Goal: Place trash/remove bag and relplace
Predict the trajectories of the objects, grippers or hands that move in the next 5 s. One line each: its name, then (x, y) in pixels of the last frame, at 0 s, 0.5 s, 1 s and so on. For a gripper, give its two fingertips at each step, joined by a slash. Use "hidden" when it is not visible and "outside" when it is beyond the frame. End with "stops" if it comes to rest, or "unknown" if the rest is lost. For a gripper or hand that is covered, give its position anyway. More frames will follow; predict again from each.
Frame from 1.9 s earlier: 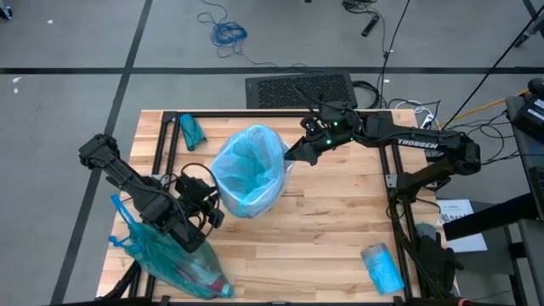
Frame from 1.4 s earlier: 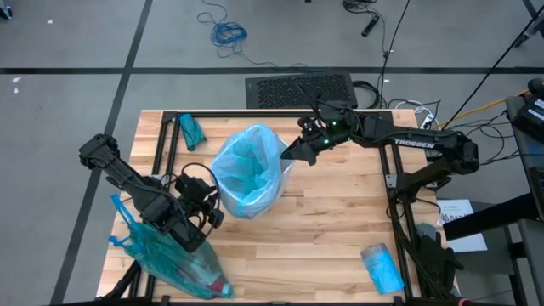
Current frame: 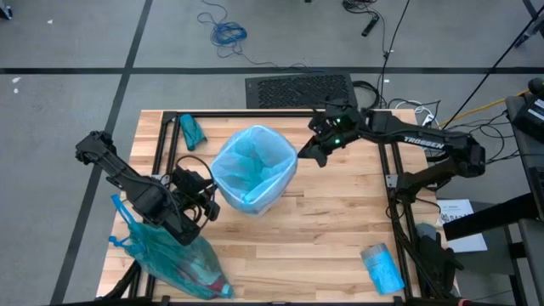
robot's left gripper: (216, 180)/(219, 183) (216, 181)/(220, 184) (221, 190)/(225, 193) (221, 191)/(224, 194) (221, 194)/(224, 197) (222, 198)/(225, 202) (219, 198)/(222, 201) (200, 177)/(203, 179) (201, 164)/(201, 164) (225, 172)/(225, 172) (234, 183)/(234, 183)
robot's right gripper: (297, 155)/(297, 155) (291, 164)/(291, 164) (292, 164)/(292, 164) (290, 168)/(290, 168) (289, 170)/(290, 170) (291, 169)/(295, 165) (306, 167)/(310, 162) (296, 186)/(296, 186) (283, 181)/(283, 181) (281, 167)/(281, 167) (286, 158)/(286, 158)

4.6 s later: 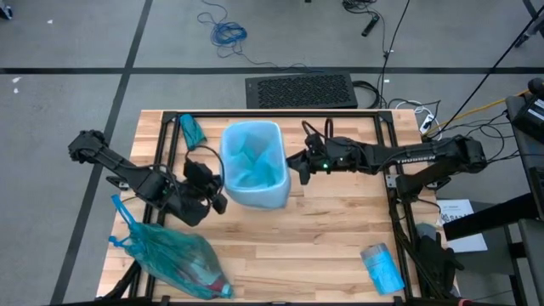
blue plastic trash bag: (254, 164) (258, 164) (256, 164) (256, 164) (256, 164) (256, 164) (256, 164) (257, 162) (260, 158) (264, 158) (273, 162)
small white trash bin: (254, 166) (258, 167) (256, 167) (256, 167) (256, 167) (256, 167) (256, 167) (258, 164) (260, 159) (264, 159) (273, 164)
robot's left gripper: (229, 174)/(229, 174) (234, 183)/(234, 183) (229, 183)/(229, 183) (218, 168)/(218, 168) (199, 141)/(199, 141) (206, 123)/(206, 123) (218, 115)/(218, 115) (230, 129)/(230, 129) (235, 145)/(235, 145) (234, 158)/(234, 158) (243, 170)/(243, 170)
robot's right gripper: (282, 164)/(282, 164) (287, 160)/(287, 160) (297, 149)/(297, 149) (298, 157)/(298, 157) (295, 179)/(295, 179) (290, 202)/(290, 202) (282, 203)/(282, 203) (278, 188)/(278, 188) (281, 180)/(281, 180) (295, 163)/(295, 163) (304, 157)/(304, 157)

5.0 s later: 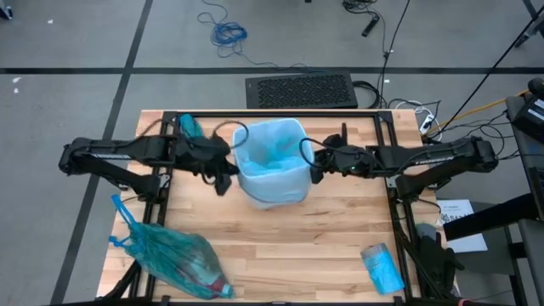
blue plastic trash bag: (273, 162) (280, 162) (281, 164) (281, 166) (286, 166) (295, 164) (308, 161) (315, 158) stops
small white trash bin: (273, 164) (280, 163) (281, 165) (281, 167) (286, 167) (295, 165) (307, 162) (314, 160) stops
robot's left gripper: (243, 170)/(243, 170) (250, 179)/(250, 179) (249, 179)/(249, 179) (241, 180)/(241, 180) (235, 170)/(235, 170) (261, 171)/(261, 171) (276, 175)/(276, 175) (287, 183)/(287, 183) (272, 178)/(272, 178) (269, 176)/(269, 176) (266, 178)/(266, 178)
robot's right gripper: (304, 157)/(304, 157) (314, 154)/(315, 154) (316, 161)/(316, 161) (327, 155)/(327, 155) (323, 141)/(323, 141) (312, 147)/(312, 147) (299, 150)/(299, 150) (305, 149)/(305, 149) (298, 154)/(298, 154) (302, 158)/(302, 158) (300, 163)/(300, 163)

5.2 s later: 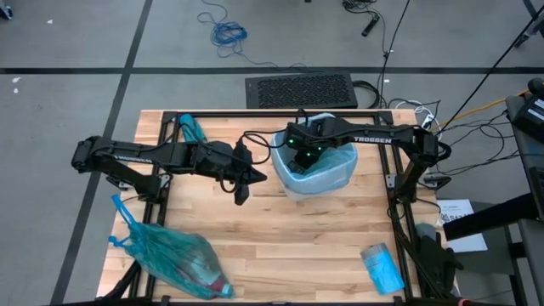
blue plastic trash bag: (314, 156) (314, 156) (314, 156) (314, 156) (314, 156) (314, 157) (314, 157) (322, 154) (331, 150) (341, 146) (336, 153)
small white trash bin: (314, 158) (314, 158) (314, 158) (313, 158) (313, 158) (313, 158) (313, 159) (320, 156) (330, 153) (339, 150) (333, 156)
robot's left gripper: (266, 178)/(266, 178) (269, 174)/(269, 174) (279, 168)/(279, 168) (278, 168)/(278, 168) (283, 174)/(283, 174) (283, 174)/(283, 174) (283, 175)/(283, 175) (278, 170)/(278, 170) (267, 173)/(267, 173) stops
robot's right gripper: (299, 164)/(299, 164) (299, 164)/(299, 164) (297, 165)/(297, 165) (297, 166)/(297, 166) (297, 170)/(297, 170) (296, 166)/(296, 166) (303, 154)/(303, 154) (333, 133)/(333, 133) (346, 132)/(346, 132) (354, 111)/(354, 111) (382, 131)/(382, 131)

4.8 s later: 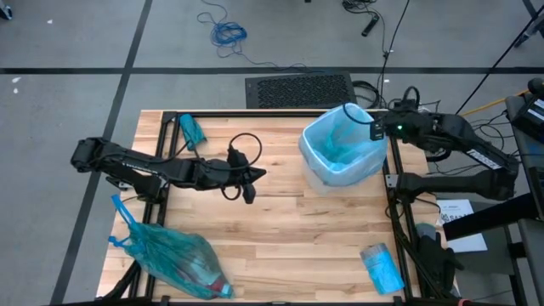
blue plastic trash bag: (343, 145) (324, 164) (313, 223) (308, 233) (303, 243) (300, 249) (300, 250) (303, 243) (298, 226) (290, 203) (285, 186)
small white trash bin: (341, 150) (322, 166) (312, 223) (307, 233) (303, 243) (300, 249) (300, 250) (303, 243) (298, 226) (290, 203) (285, 187)
robot's left gripper: (266, 172)/(266, 172) (266, 174)/(266, 174) (265, 182)/(265, 182) (257, 187)/(257, 187) (239, 226)/(239, 226) (251, 261)/(251, 261) (263, 266)/(263, 266) (270, 250)/(270, 250) (271, 234)/(271, 234) (260, 198)/(260, 198) (254, 177)/(254, 177)
robot's right gripper: (383, 118)/(383, 118) (351, 140)/(351, 140) (340, 141)/(340, 141) (345, 163)/(345, 163) (359, 200)/(359, 200) (359, 211)/(359, 211) (341, 225)/(341, 225) (332, 232)/(332, 232) (324, 216)/(324, 216) (316, 193)/(316, 193) (310, 176)/(310, 176)

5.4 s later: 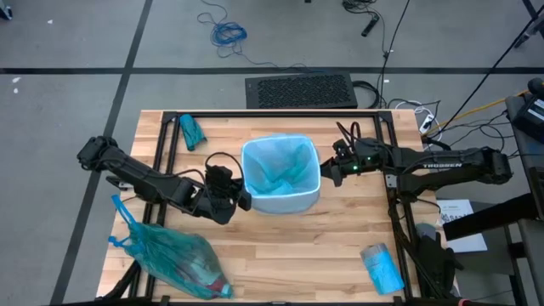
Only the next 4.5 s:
robot's left gripper: (249, 177)/(249, 177) (246, 175)/(246, 175) (245, 179)/(245, 179) (244, 181)/(244, 181) (244, 182)/(244, 182) (238, 186)/(238, 186) (228, 195)/(228, 195) (219, 189)/(219, 189) (214, 171)/(214, 171) (210, 170)/(210, 170)
robot's right gripper: (311, 172)/(311, 172) (311, 172)/(311, 172) (311, 174)/(312, 173) (316, 168)/(316, 167) (321, 165)/(321, 164) (320, 172)/(320, 171) (329, 175)/(329, 173) (344, 165)/(343, 163) (355, 149)/(354, 147) (361, 145)/(359, 143)

